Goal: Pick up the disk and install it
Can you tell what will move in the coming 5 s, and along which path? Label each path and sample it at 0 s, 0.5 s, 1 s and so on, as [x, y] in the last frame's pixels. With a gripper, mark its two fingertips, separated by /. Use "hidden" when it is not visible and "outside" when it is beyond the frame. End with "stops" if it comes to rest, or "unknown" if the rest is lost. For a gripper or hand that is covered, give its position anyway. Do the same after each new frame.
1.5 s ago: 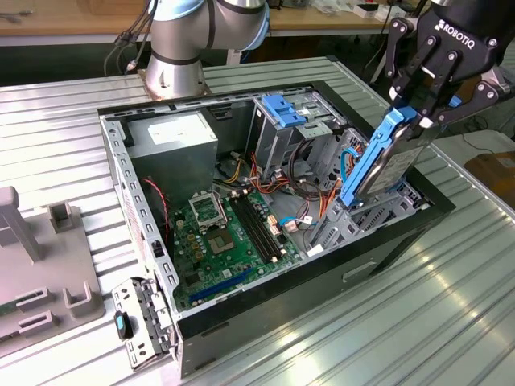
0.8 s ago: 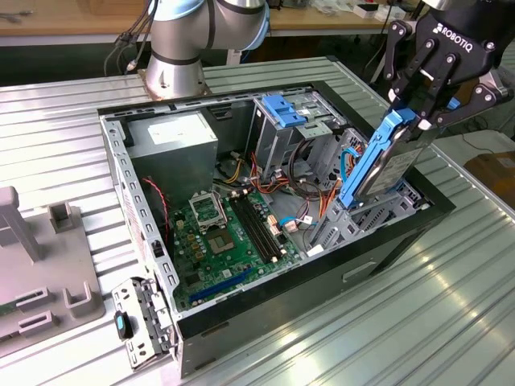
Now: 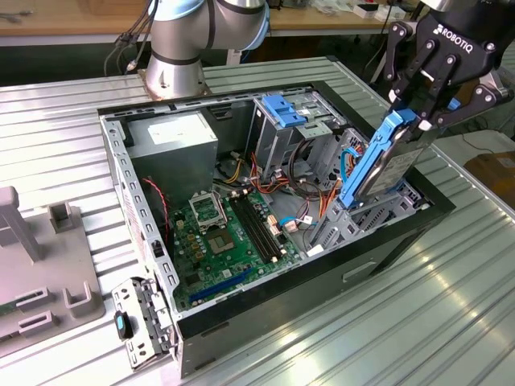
hard disk in blue caddy: [394, 156] [394, 157] [393, 157] [391, 160] [389, 163] [387, 166] [386, 167] [386, 167] [385, 169] [383, 172] [381, 175]
gripper: [393, 120]/[408, 135] [393, 121]/[408, 135] [391, 121]/[406, 136] [389, 124]/[404, 138] [387, 128]/[401, 143] [385, 133]/[400, 147] [386, 134]/[400, 148] [386, 133]/[401, 148] [387, 133]/[401, 148] [387, 135]/[401, 149] [383, 140]/[397, 154]

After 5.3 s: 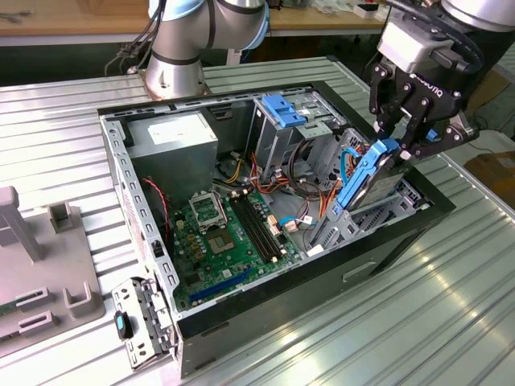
hard disk in blue caddy: [378, 179] [374, 184] [371, 189] [368, 193] [351, 218] stops
gripper: [379, 145]/[393, 160] [374, 154]/[387, 168] [370, 159]/[383, 173] [368, 164]/[380, 178] [366, 162]/[382, 180] [365, 163]/[381, 181] [365, 164]/[381, 182] [365, 164]/[381, 182] [368, 163]/[384, 181] [374, 162]/[390, 179] [372, 160]/[387, 177]

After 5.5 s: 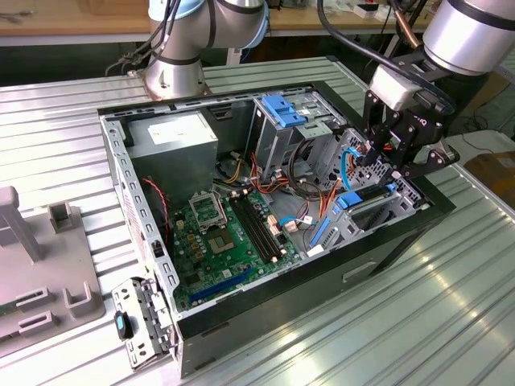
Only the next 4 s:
gripper: [371, 162]/[386, 179] [375, 161]/[390, 178] [375, 161]/[390, 178] [375, 161]/[390, 178] [374, 162]/[390, 178] [384, 158]/[400, 174] [384, 158]/[401, 173] stops

